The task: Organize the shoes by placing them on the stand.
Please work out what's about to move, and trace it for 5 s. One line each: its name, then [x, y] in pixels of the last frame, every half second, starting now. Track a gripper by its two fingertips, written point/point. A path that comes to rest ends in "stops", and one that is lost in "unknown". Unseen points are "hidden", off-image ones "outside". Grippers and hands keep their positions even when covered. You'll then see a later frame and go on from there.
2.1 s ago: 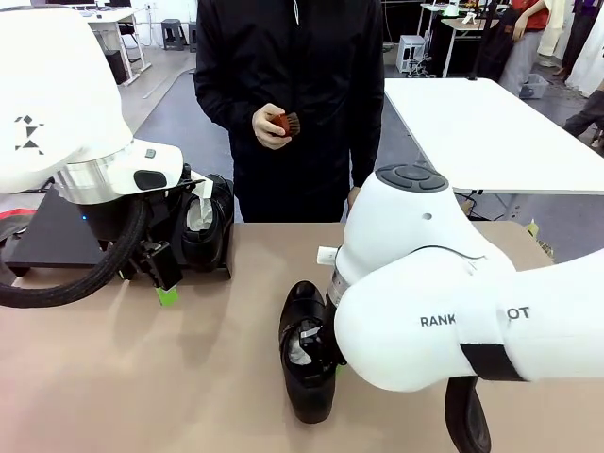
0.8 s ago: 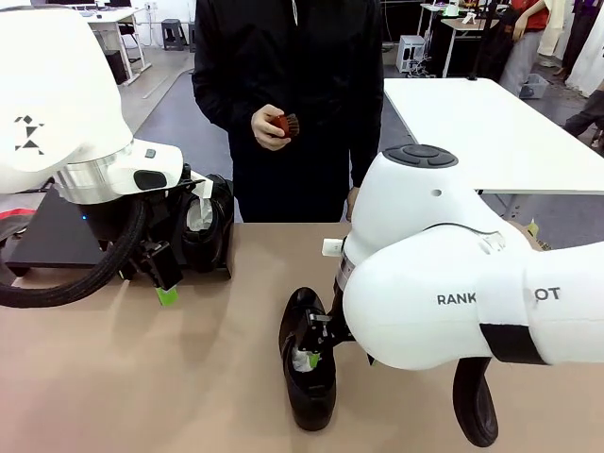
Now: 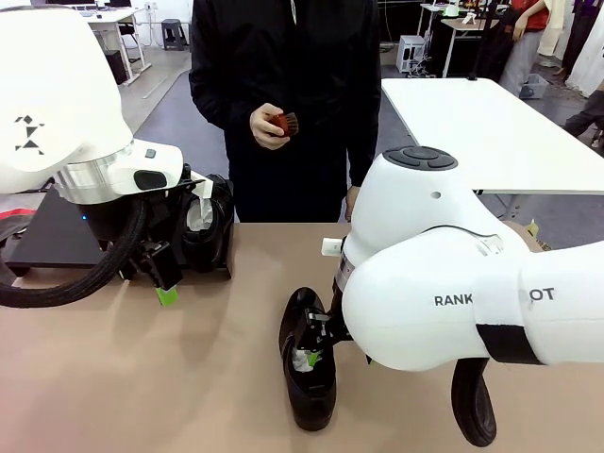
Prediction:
black leather shoe: [308, 359] [308, 359] [308, 359] [308, 359] [308, 359] [308, 359] [308, 359] [310, 359] [311, 359] [312, 359] [299, 317]
robot's left gripper: [169, 300]/[134, 275] [171, 300]/[136, 275] [268, 341]/[214, 329] [293, 367]/[236, 353] [406, 386]/[339, 385] [380, 350]/[321, 355] [385, 362]/[328, 366] [371, 364]/[326, 366] [351, 367]/[334, 366] [341, 367]/[339, 367] [330, 328]/[327, 328]
robot's right gripper: [367, 361]/[312, 360] [443, 290]/[388, 282] [515, 288]/[460, 271] [514, 281]/[458, 264] stops

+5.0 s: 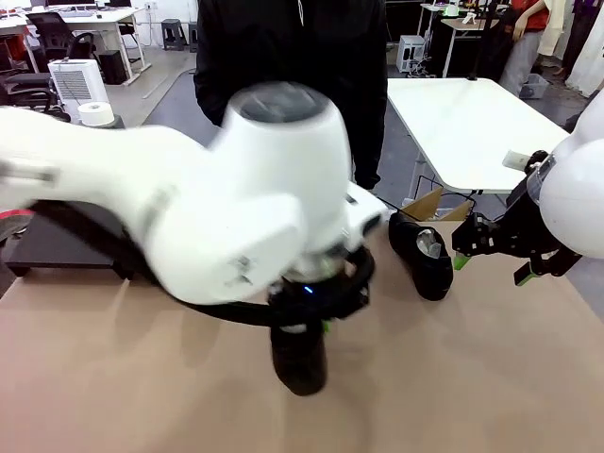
black leather shoe: [299, 317] [202, 234] [157, 203] [94, 153] [81, 159] [82, 165] [53, 176] [44, 187] [40, 196] [43, 202] [44, 207]
robot's left gripper: [330, 328]/[327, 328] [213, 233]/[211, 233] [190, 224]/[188, 224] [95, 147]/[93, 146] [89, 175]/[87, 175] [92, 173]/[90, 173] [62, 181]/[60, 180] [59, 196]/[57, 196] [45, 203]/[43, 203] [54, 207]/[52, 206] [57, 213]/[55, 212]

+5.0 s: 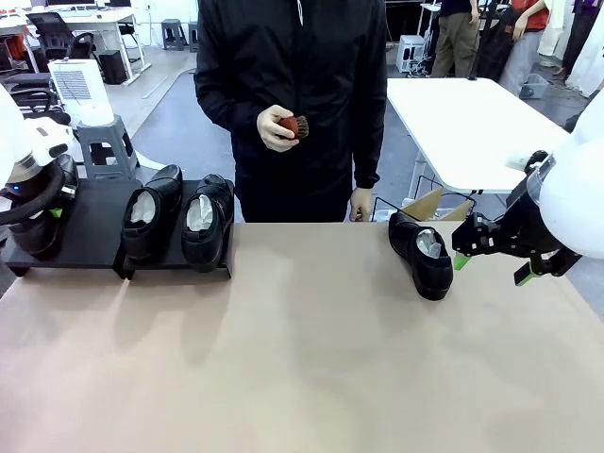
robot's left gripper: [57, 213]/[55, 212] [63, 212]/[52, 211] [68, 201]/[33, 197] [68, 201]/[20, 195] [68, 199]/[20, 193] [59, 149]/[5, 138] [80, 237]/[38, 221] [73, 243]/[34, 226] stops
robot's right gripper: [515, 281]/[458, 265] [515, 281]/[458, 265] [515, 281]/[458, 265] [515, 281]/[458, 265] [515, 281]/[458, 265] [515, 281]/[458, 265] [493, 254]/[442, 249] [477, 238]/[429, 235] [431, 229]/[389, 232] [424, 238]/[384, 241] [431, 254]/[390, 257]

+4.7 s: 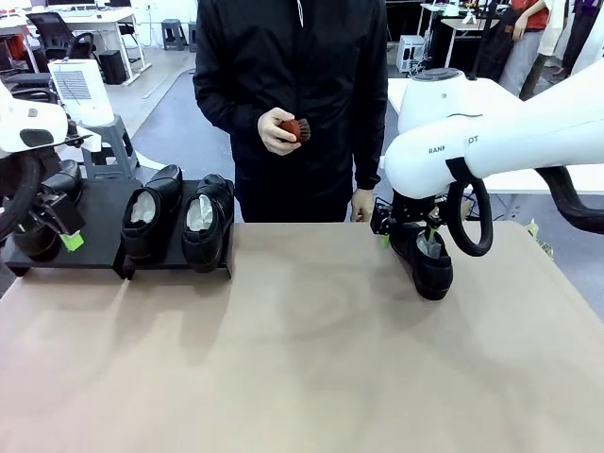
black leather shoe: [422, 256] [422, 256] [422, 256] [422, 256] [422, 256] [426, 264] [416, 288] [377, 319] [338, 350] [330, 356] [330, 356]
robot's right gripper: [426, 240]/[385, 244] [430, 262]/[388, 264] [421, 259]/[391, 259] [414, 263]/[405, 263] [412, 262]/[411, 262] [417, 272]/[415, 272] [418, 279]/[415, 279] [346, 337]/[344, 337] [314, 363]/[311, 363] [323, 359]/[294, 361] [338, 344]/[283, 347]

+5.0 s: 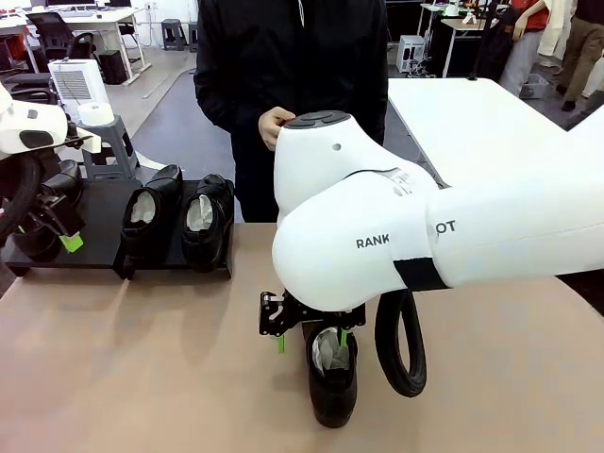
robot's left gripper: [74, 247]/[35, 229] [74, 247]/[35, 229] [74, 247]/[35, 229] [75, 250]/[36, 232] [129, 327]/[81, 314] [167, 341]/[116, 325] [274, 383]/[213, 379] [303, 376]/[241, 375] [330, 363]/[272, 360] [329, 364]/[274, 361] [328, 368]/[285, 365]
robot's right gripper: [338, 344]/[283, 347] [339, 345]/[283, 347] [338, 342]/[283, 345] [424, 264]/[367, 263] [510, 289]/[453, 276] [504, 285]/[447, 274] stops

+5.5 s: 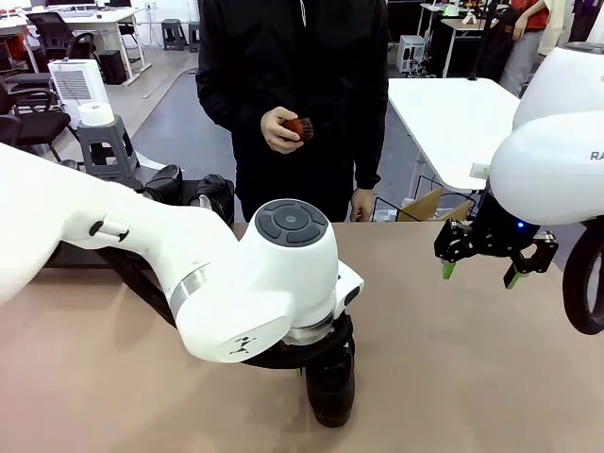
black leather shoe: [328, 356] [320, 361] [312, 365] [281, 360] [247, 356] [188, 235] [178, 233] [147, 210] [115, 187] [90, 172] [92, 190]
robot's left gripper: [318, 371]/[302, 370] [313, 372]/[311, 372] [314, 387]/[312, 387] [248, 362]/[245, 361] [223, 361]/[220, 361] [162, 246]/[160, 245] [153, 241]/[150, 241] [109, 170]/[107, 171] [61, 160]/[59, 160] [69, 184]/[67, 184] [70, 208]/[68, 208]

